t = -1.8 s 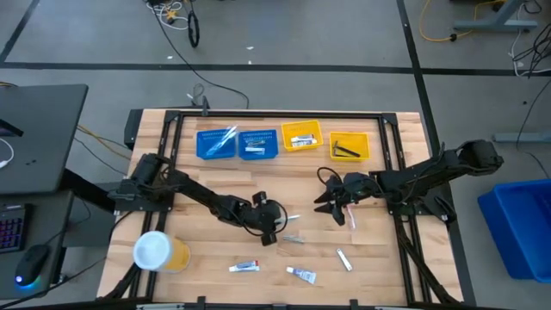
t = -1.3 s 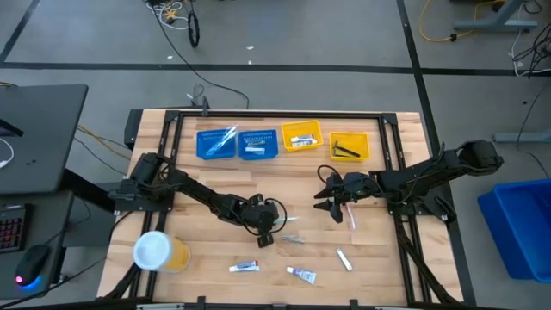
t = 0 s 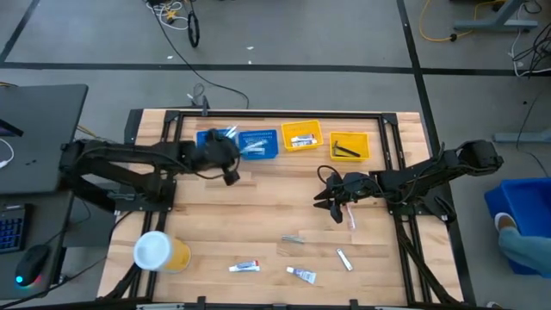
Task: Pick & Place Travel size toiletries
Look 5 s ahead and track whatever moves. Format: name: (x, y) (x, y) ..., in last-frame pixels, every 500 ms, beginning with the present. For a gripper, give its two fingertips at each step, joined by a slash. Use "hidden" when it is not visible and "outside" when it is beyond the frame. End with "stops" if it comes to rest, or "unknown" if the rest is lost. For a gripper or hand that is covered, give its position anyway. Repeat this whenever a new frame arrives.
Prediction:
wrapped light blue toothbrush: (245, 150) (234, 147) (222, 145) stops
robot's left gripper: (241, 152)/(242, 153) (223, 138)/(224, 139) (217, 137)/(218, 138) (218, 139)/(220, 141) (218, 135)/(223, 141) (216, 133)/(222, 138) (214, 129)/(219, 134) (222, 137)/(226, 143) (234, 153)/(237, 161) (247, 178)/(249, 187) (268, 204)/(270, 214)
robot's right gripper: (314, 205)/(314, 199) (311, 204)/(312, 197) (311, 204)/(312, 195) (311, 204)/(312, 195) (311, 204)/(312, 196) (311, 204)/(312, 195) (311, 205)/(312, 194) (311, 205)/(312, 194) (311, 205)/(312, 194) (313, 212)/(312, 199) (316, 223)/(314, 210)

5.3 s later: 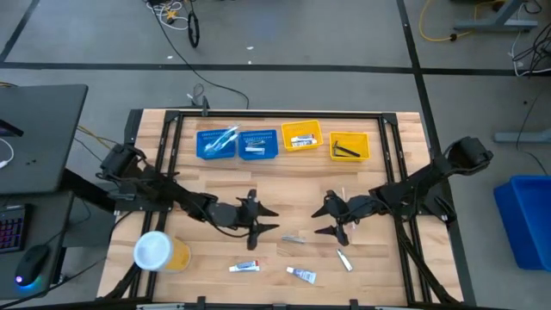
silver nail clipper: (293, 239) (293, 239) (293, 239) (293, 239) (293, 239) (293, 238) (293, 238) (292, 235) (291, 232) (288, 222) (277, 214)
robot's left gripper: (278, 215)/(279, 226) (275, 228)/(275, 238) (261, 249)/(260, 260) (256, 252)/(254, 263) (260, 241)/(260, 251) (260, 240)/(261, 251) (260, 240)/(260, 250) (260, 240)/(260, 250) (260, 240)/(260, 250) (262, 221)/(265, 230) (268, 212)/(273, 215)
robot's right gripper: (315, 232)/(312, 217) (304, 242)/(301, 228) (297, 241)/(295, 225) (299, 244)/(296, 229) (300, 249)/(296, 234) (300, 251)/(297, 236) (299, 245)/(297, 233) (297, 235)/(297, 231) (297, 233)/(297, 230) (292, 222)/(292, 219) (284, 214)/(284, 211)

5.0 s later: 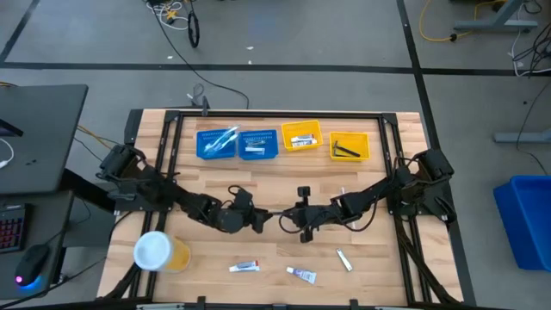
silver nail clipper: (277, 214) (274, 212) (273, 212) (273, 212) (275, 214) (275, 214) (276, 205) (268, 150) hidden hidden (257, 154)
robot's left gripper: (268, 212)/(273, 215) (268, 213)/(273, 215) (270, 212)/(272, 213) (269, 211)/(273, 214) (272, 212)/(275, 214) (273, 213)/(275, 214) (273, 207)/(275, 208) (264, 153)/(267, 154) (258, 144)/(260, 146) stops
robot's right gripper: (284, 214)/(284, 211) (280, 214)/(280, 211) (279, 214)/(279, 211) (280, 215)/(280, 211) (280, 215)/(279, 211) (279, 215)/(279, 211) (281, 214)/(282, 203) (302, 211)/(306, 198) stops

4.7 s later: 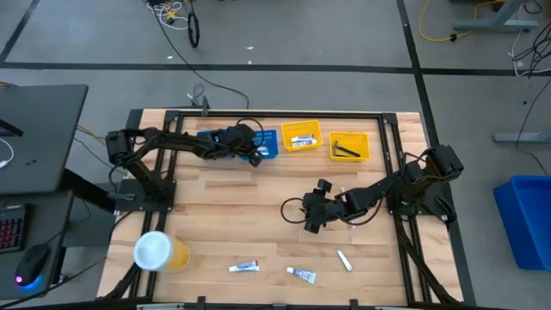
robot's left gripper: (254, 143)/(259, 147) (263, 151)/(267, 156) (271, 188)/(273, 196) (269, 204)/(271, 212) (269, 198)/(271, 206) (268, 195)/(271, 203) (267, 206)/(269, 213) (263, 216)/(265, 224) (264, 212)/(266, 220) (262, 228)/(263, 237) (256, 257)/(255, 266)
robot's right gripper: (300, 209)/(304, 198) (300, 212)/(304, 200) (300, 215)/(304, 203) (300, 215)/(304, 205) (300, 216)/(304, 204) (297, 217)/(302, 204) (293, 220)/(295, 207) (312, 217)/(317, 205) (345, 217)/(355, 208) (329, 228)/(335, 216) (306, 247)/(306, 231)

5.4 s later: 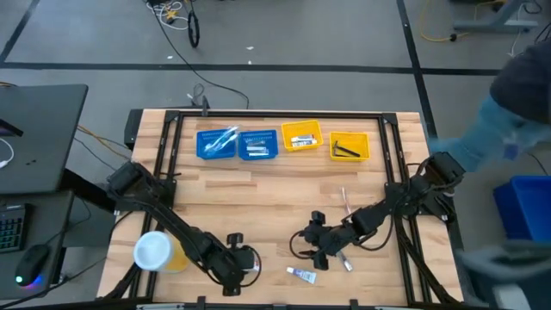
red and white toothpaste tube: (245, 267) (245, 267) (246, 267) (255, 255) (273, 232) (286, 221) (287, 218) (288, 216) (288, 214) (310, 187) (313, 137)
robot's left gripper: (248, 264)/(247, 273) (241, 263)/(242, 276) (240, 263)/(240, 276) (242, 260)/(241, 267) (268, 228)/(269, 233) (283, 218)/(284, 223) (284, 215)/(285, 220) (284, 213)/(285, 218) (284, 212)/(285, 221) (284, 207)/(286, 216) (285, 209)/(287, 216)
robot's right gripper: (300, 253)/(299, 236) (299, 254)/(299, 236) (299, 254)/(298, 236) (294, 252)/(292, 234) (287, 244)/(284, 226) (287, 225)/(286, 209) (287, 220)/(287, 212) (288, 219)/(288, 213) (292, 221)/(292, 216) (308, 188)/(310, 183) (314, 141)/(316, 137)

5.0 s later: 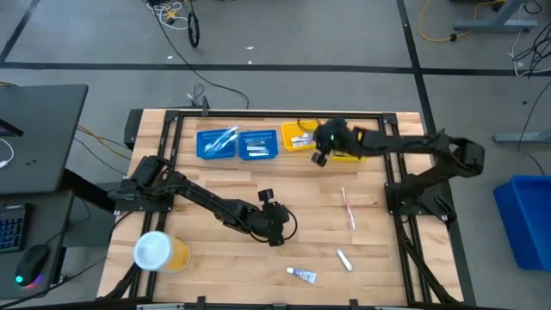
red and white toothpaste tube: (313, 137) (315, 128) (311, 129) (305, 132) (300, 135) stops
robot's left gripper: (285, 209)/(287, 216) (288, 207)/(290, 214) (288, 207)/(290, 214) (288, 207)/(290, 214) (288, 205)/(290, 212) (288, 206)/(290, 212) (288, 206)/(290, 213) (288, 209)/(290, 216) (296, 238)/(296, 244) (298, 231)/(299, 238) (298, 229)/(299, 238)
robot's right gripper: (314, 141)/(316, 137) (315, 132)/(317, 128) (310, 132)/(313, 128) (307, 137)/(311, 130) (300, 157)/(304, 145) (316, 199)/(318, 188) (337, 223)/(341, 214) (336, 242)/(338, 231) (335, 258)/(335, 247) (351, 233)/(357, 224) (347, 225)/(356, 213)

